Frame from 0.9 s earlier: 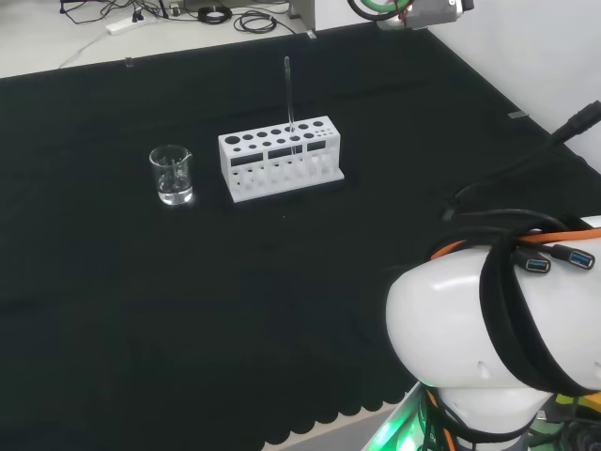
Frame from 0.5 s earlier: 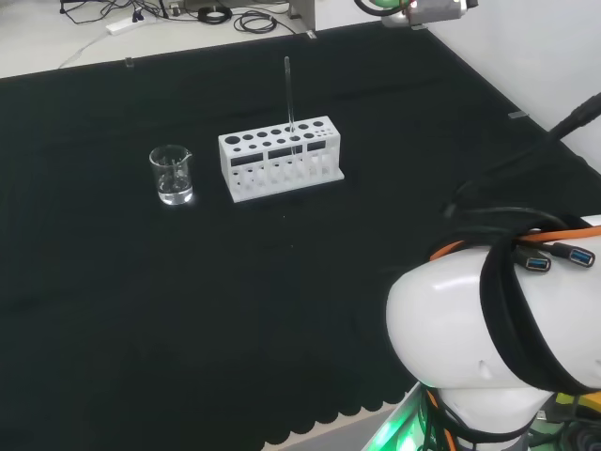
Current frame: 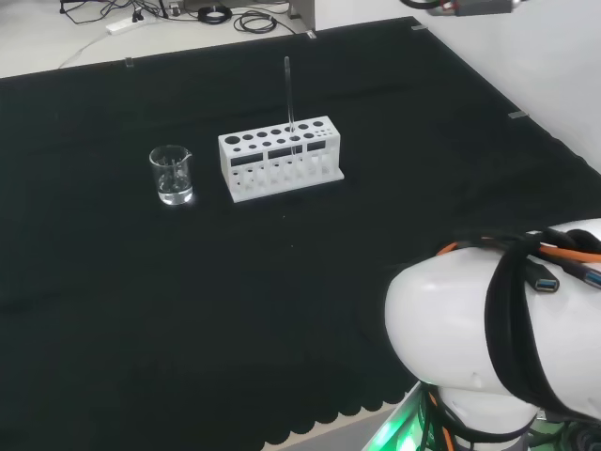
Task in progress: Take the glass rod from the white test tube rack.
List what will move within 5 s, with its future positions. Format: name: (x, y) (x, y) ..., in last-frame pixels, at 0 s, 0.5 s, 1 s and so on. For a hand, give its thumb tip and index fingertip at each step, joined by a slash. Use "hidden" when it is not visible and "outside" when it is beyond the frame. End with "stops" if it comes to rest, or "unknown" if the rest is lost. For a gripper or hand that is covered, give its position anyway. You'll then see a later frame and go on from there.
five-fingered robot hand: outside outside outside outside outside (229, 19)/(239, 4) (224, 29)/(235, 9) (231, 30)/(241, 9) (248, 42)/(256, 18) (256, 48)/(263, 25) (266, 56)/(275, 37)

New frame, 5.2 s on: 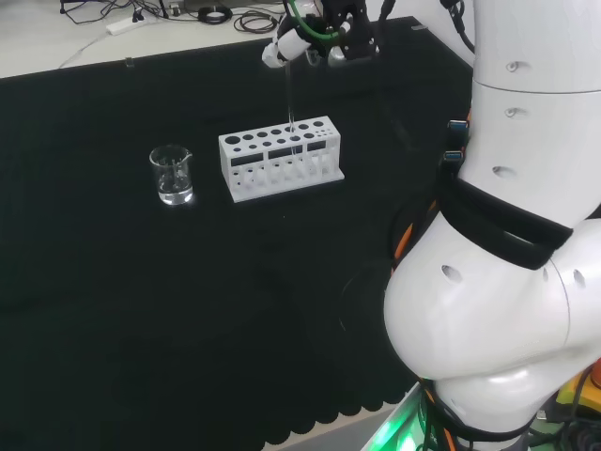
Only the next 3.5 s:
clear glass rod: (291, 116) (291, 116) (292, 116) (293, 105) (293, 93) (294, 81) (288, 62) (283, 49)
five-fingered robot hand: (270, 59)/(280, 41) (270, 63)/(283, 46) (285, 73)/(289, 63) (288, 62)/(292, 52) (290, 51)/(294, 40) (293, 39)/(297, 29) (290, 21)/(294, 11) (285, 8)/(290, 1)

